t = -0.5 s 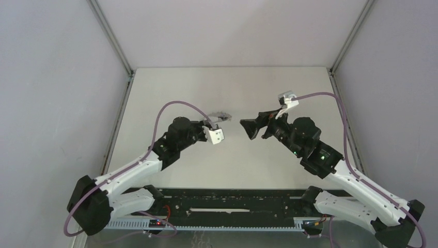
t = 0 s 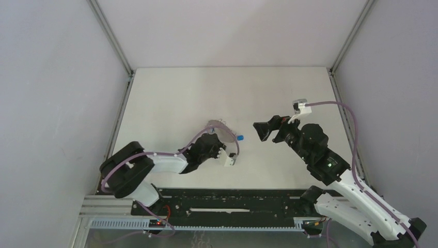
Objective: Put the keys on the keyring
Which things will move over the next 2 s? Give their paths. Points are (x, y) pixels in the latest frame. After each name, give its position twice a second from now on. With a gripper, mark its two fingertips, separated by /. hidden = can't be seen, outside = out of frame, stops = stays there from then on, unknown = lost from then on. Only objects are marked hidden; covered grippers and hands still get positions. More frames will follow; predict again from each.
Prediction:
robot's left gripper: (216, 135)/(216, 135) (224, 134)/(222, 152) (197, 109)/(209, 125) (156, 133)/(174, 138) (147, 122)/(166, 123)
robot's right gripper: (255, 123)/(272, 120) (264, 122)/(281, 122) (275, 115)/(294, 117) (297, 119)/(316, 126) (301, 122)/(318, 128)

